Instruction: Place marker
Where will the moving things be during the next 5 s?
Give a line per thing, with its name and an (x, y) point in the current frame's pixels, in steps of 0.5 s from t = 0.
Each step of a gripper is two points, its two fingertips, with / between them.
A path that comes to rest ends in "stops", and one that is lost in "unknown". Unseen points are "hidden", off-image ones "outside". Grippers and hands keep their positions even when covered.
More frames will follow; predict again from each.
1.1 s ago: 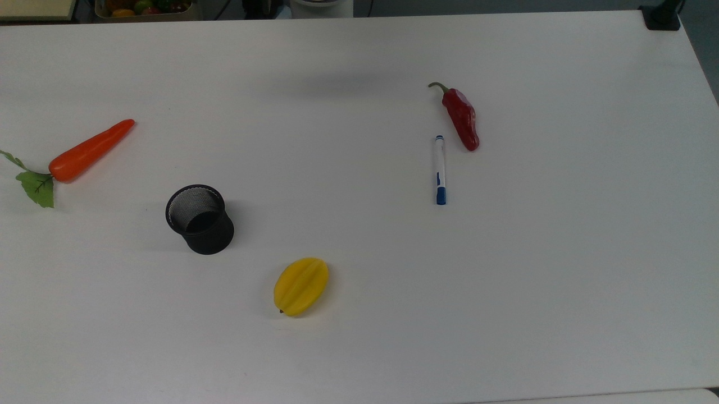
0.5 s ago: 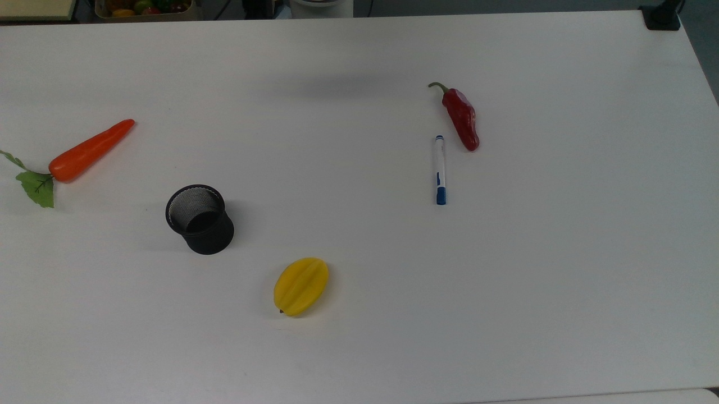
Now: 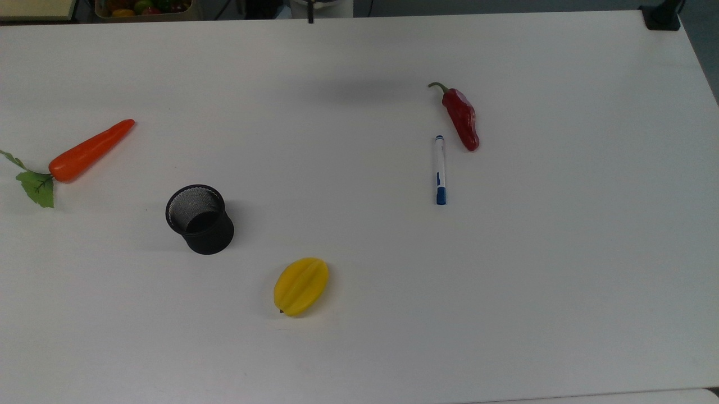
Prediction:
white marker with blue cap: (440, 171) (440, 171) (440, 171) (440, 171) (440, 171) (440, 171) (439, 171) (434, 171) (415, 161) (339, 148) (246, 147)
gripper: (242, 11)/(305, 19) (292, 38)/(351, 48) (335, 88)/(392, 99) (372, 130)/(425, 137) (406, 153)/(456, 157) (417, 172)/(459, 175) (423, 186)/(446, 188) (430, 188)/(439, 189) (417, 183)/(426, 184) (332, 158)/(342, 161) (229, 156)/(240, 159)

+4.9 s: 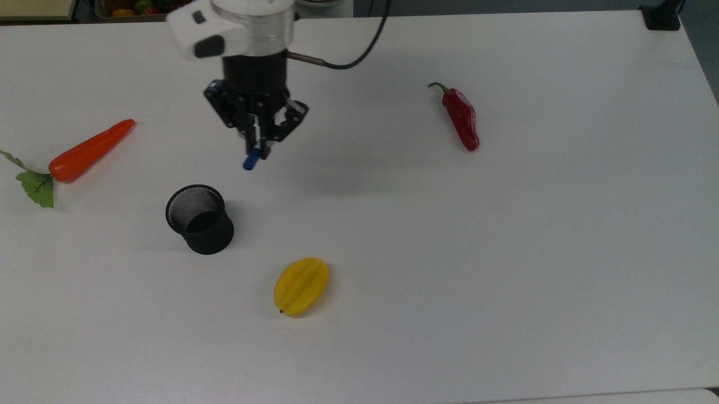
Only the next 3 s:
white marker with blue cap: (266, 140) (198, 164) (171, 194) (176, 213) (198, 220) stops
gripper: (252, 151)/(263, 154) (180, 174)/(191, 178) (150, 208)/(160, 212) (159, 226)/(169, 229) (155, 223)/(180, 232) (170, 205)/(228, 222) (243, 128)/(305, 140)

